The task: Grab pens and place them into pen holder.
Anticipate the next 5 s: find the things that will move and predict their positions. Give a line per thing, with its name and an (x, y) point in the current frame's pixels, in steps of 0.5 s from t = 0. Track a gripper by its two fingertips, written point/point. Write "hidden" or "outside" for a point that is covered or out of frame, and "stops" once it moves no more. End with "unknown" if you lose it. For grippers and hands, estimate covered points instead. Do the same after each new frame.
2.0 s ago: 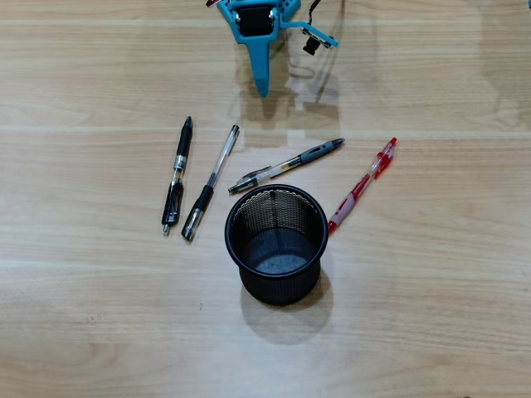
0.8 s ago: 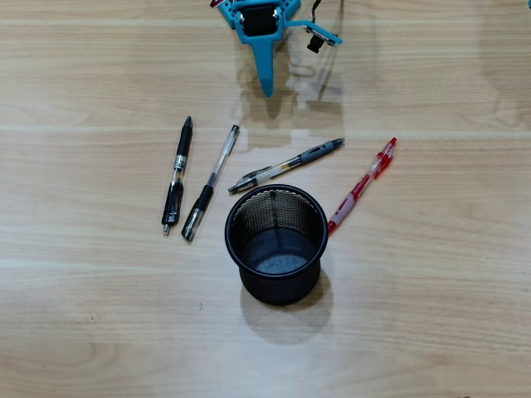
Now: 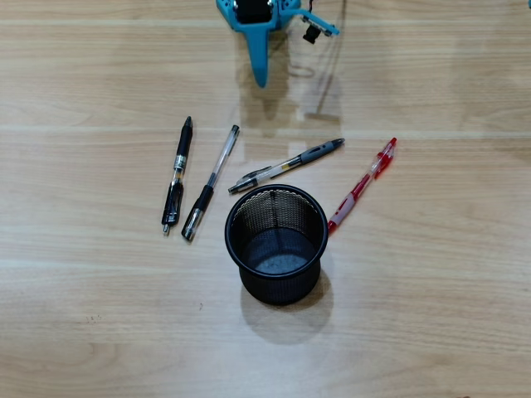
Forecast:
black retractable pen: (178, 176) (178, 176) (178, 176) (178, 176) (178, 176) (178, 176) (179, 175) (181, 174) (178, 172) (153, 127) (181, 79)
blue robot gripper: (261, 87)/(263, 85) (248, 84)/(254, 85) (237, 72)/(246, 73) (207, 91)/(226, 93) (173, 119)/(203, 123) (163, 150)/(193, 155) (168, 161)/(191, 165) (174, 168)/(189, 171) (172, 169)/(185, 172) (147, 127)/(164, 130) (172, 83)/(193, 85)

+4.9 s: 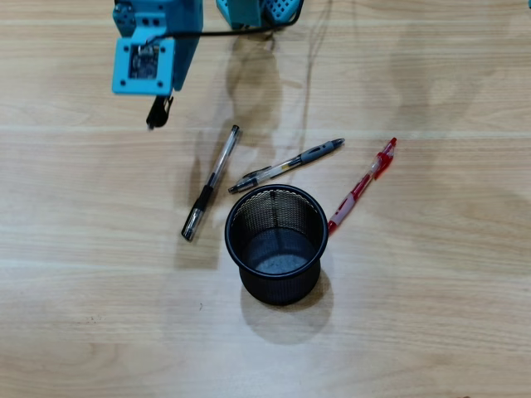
black retractable pen: (166, 85) (222, 69) (274, 104) (278, 176) (270, 199) (270, 224) (266, 233) stops
blue robot gripper: (158, 87)/(178, 90) (211, 79)/(235, 80) (262, 124)/(288, 121) (271, 187)/(292, 185) (265, 212)/(285, 208) (251, 220)/(280, 214) (231, 205)/(265, 202) (205, 158)/(235, 158) (224, 94)/(235, 96) (255, 79)/(264, 78) (255, 97)/(265, 97)

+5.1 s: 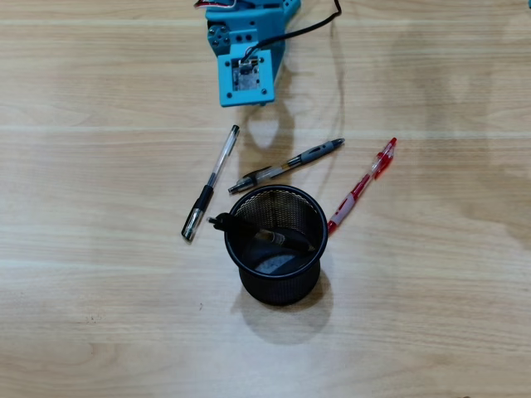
clear capped pen with black grip: (211, 183) (211, 183) (211, 183) (211, 183) (212, 183) (219, 177) (224, 142) (230, 107) (249, 83) (326, 107) (274, 201)
blue robot gripper: (252, 104)/(263, 105) (207, 134)/(231, 137) (205, 159)/(232, 161) (200, 166)/(229, 169) (201, 172)/(226, 175) (214, 169)/(227, 171) (219, 137)/(235, 141) (224, 106)/(243, 110) (241, 89)/(263, 92) (311, 130)/(333, 126) (265, 212)/(285, 210)

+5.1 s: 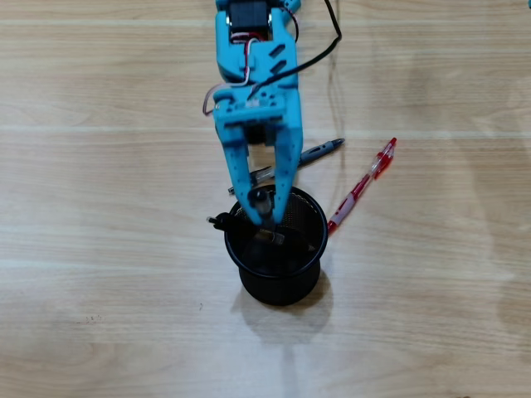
clear capped pen with black grip: (265, 214) (265, 233) (261, 247) stops
blue robot gripper: (257, 223)/(278, 222) (253, 227)/(280, 224) (237, 193)/(276, 188) (264, 107)/(275, 108) (300, 91)/(307, 90) (300, 108)/(303, 104) (300, 124)/(300, 118) (302, 134)/(300, 120) (306, 148)/(301, 129) (304, 170)/(299, 142) (297, 181)/(293, 149)

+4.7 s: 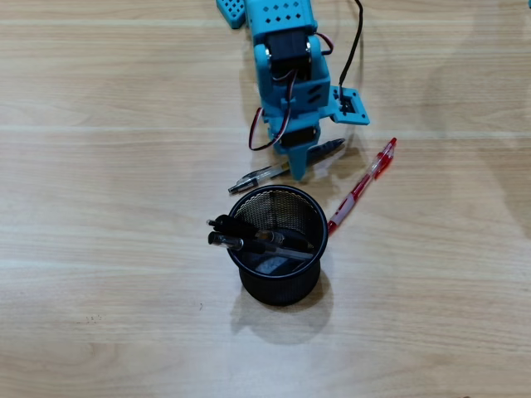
pen with gray grip: (286, 166) (286, 166) (286, 166) (284, 158) (290, 128) (297, 97) (317, 82) (323, 92) (302, 142) (289, 198) (280, 243)
blue robot gripper: (298, 180)/(295, 148) (297, 182)/(292, 149) (300, 182)/(295, 152) (296, 164)/(294, 151) (300, 134)/(301, 124) (303, 105)/(308, 97) (314, 92)/(327, 87) (313, 103)/(334, 102) (292, 152)/(314, 152) (277, 198)/(302, 195) (278, 197)/(304, 193)

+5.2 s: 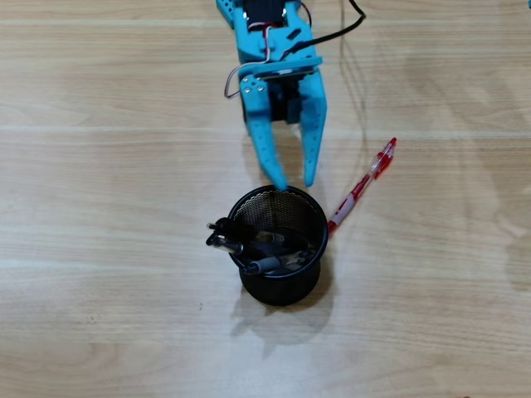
blue robot gripper: (283, 189)/(309, 186) (324, 133)/(333, 132) (349, 123)/(357, 123) (359, 148)/(368, 147) (350, 141)/(374, 141) (346, 148)/(374, 150) (355, 158)/(384, 160) (355, 169)/(385, 172) (355, 178)/(386, 182) (358, 178)/(389, 182) (366, 179)/(386, 183)

